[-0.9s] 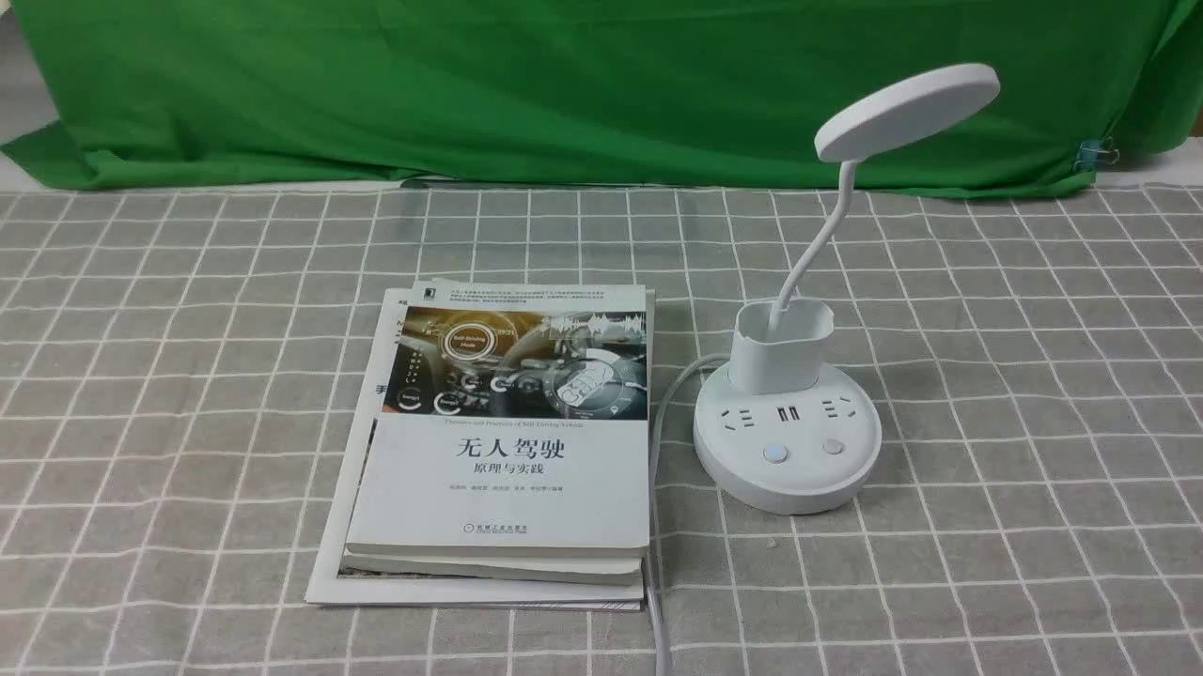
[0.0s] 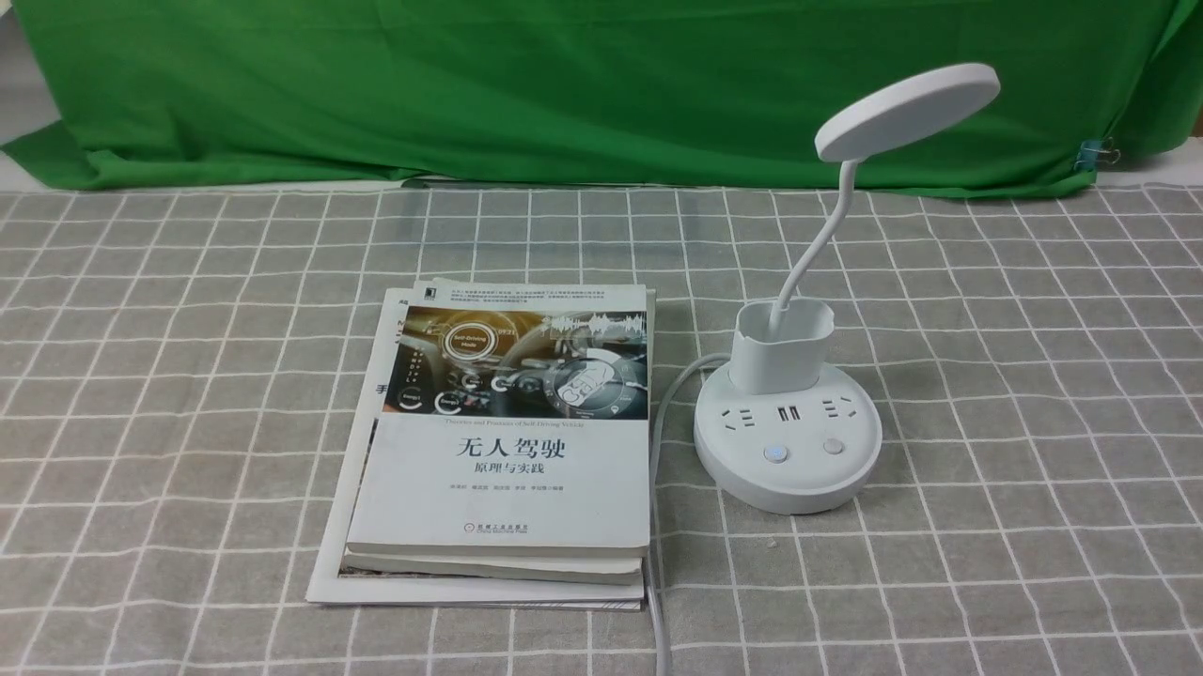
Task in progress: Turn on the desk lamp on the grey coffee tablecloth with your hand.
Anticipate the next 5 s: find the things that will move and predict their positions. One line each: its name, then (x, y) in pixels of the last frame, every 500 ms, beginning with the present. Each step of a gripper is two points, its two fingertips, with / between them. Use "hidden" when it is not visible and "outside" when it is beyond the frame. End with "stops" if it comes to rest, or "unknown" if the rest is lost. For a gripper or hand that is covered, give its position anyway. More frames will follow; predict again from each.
robot's right gripper: outside outside outside (1131, 454)/(1136, 454) (880, 443)/(883, 442) (841, 426)/(845, 425) (829, 447)/(833, 445) (823, 438)/(827, 437) (834, 376)/(838, 375) (980, 461)/(984, 459) (1152, 580)/(1161, 574)

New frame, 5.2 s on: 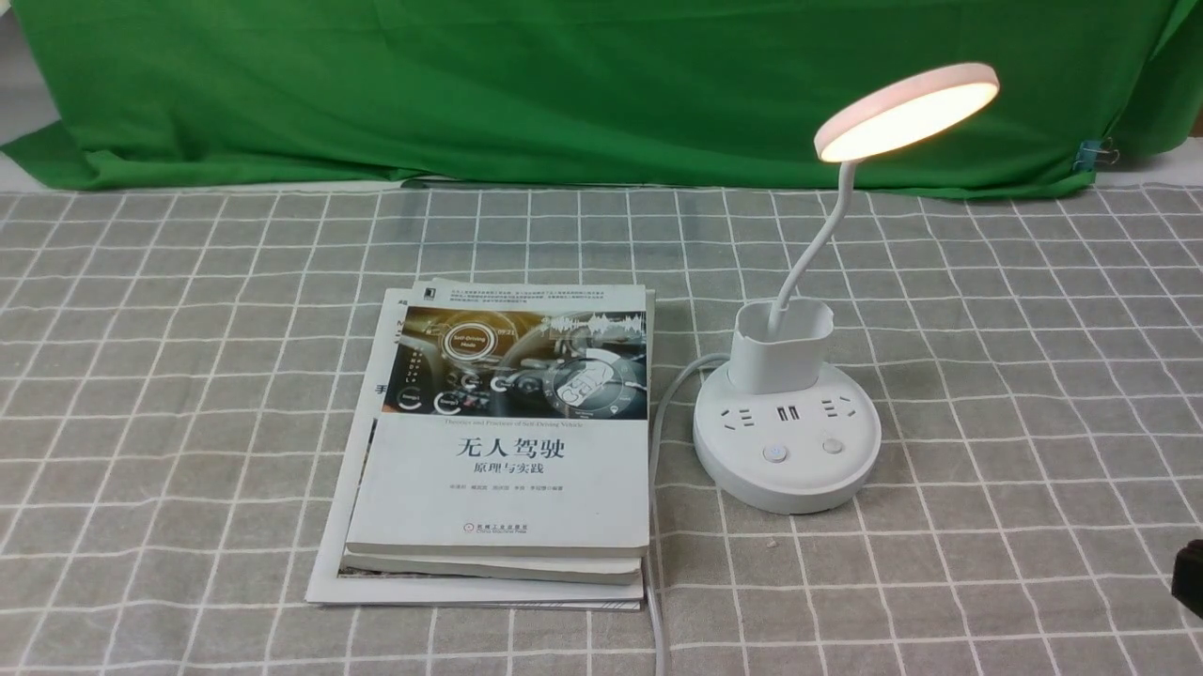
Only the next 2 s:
robot's right gripper: (1192, 569)/(1197, 566) outside outside stops

